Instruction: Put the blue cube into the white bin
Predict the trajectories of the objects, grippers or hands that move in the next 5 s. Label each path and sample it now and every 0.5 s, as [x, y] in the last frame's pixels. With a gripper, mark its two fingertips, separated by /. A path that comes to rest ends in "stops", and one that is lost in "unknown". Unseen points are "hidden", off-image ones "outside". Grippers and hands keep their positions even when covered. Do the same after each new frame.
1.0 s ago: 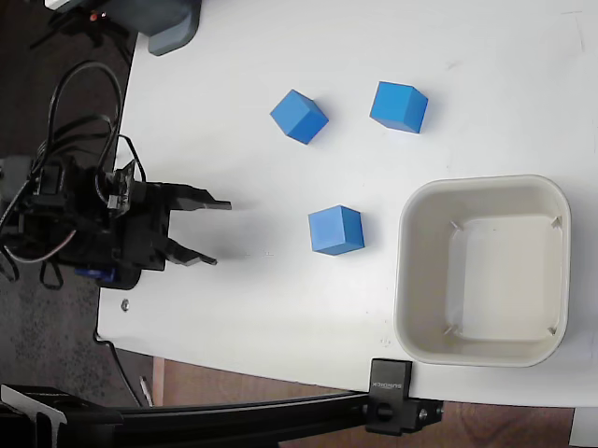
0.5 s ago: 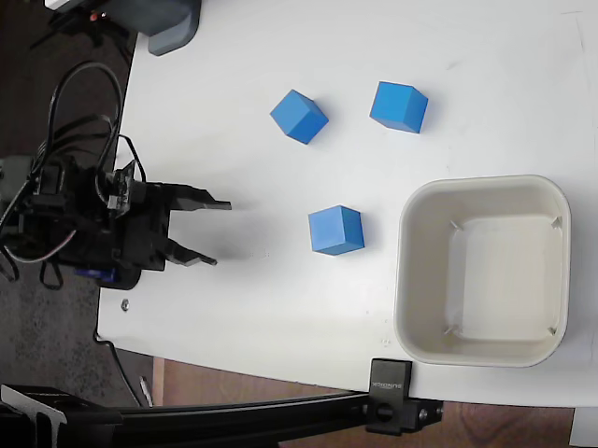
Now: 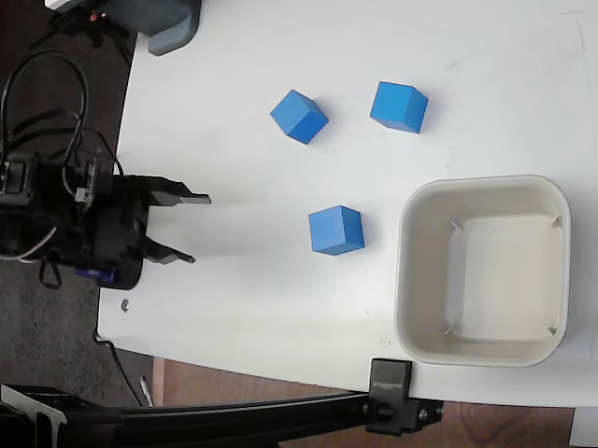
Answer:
blue cube: [299, 117] [299, 117] [299, 117] [299, 117] [299, 117] [299, 117] [300, 118] [300, 123] [290, 131] [334, 196] [441, 245]
black robot gripper: [210, 199]/[194, 259] [222, 147]/[224, 203] [232, 93]/[248, 136] [265, 84]/[285, 123] [274, 85]/[294, 124] [283, 86]/[304, 126] [293, 92]/[313, 133] [294, 102]/[315, 136] [286, 110]/[303, 147] [330, 168]/[336, 224] [402, 203]/[399, 275]

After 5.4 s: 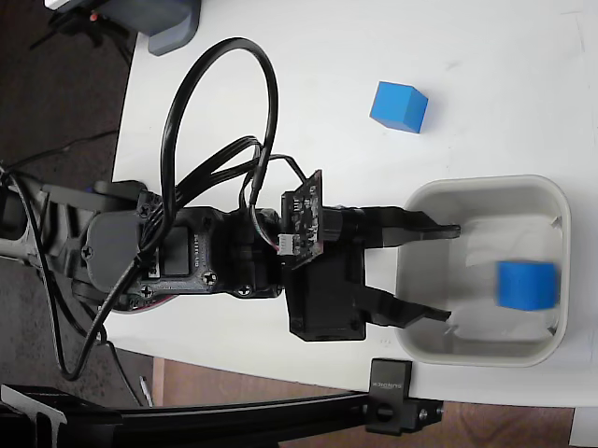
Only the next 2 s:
blue cube: [527, 285] [462, 299] stops
black robot gripper: [460, 231]/[449, 315] [349, 203]/[341, 279] [220, 189]/[211, 251] [223, 196]/[212, 256] [227, 203]/[213, 261]

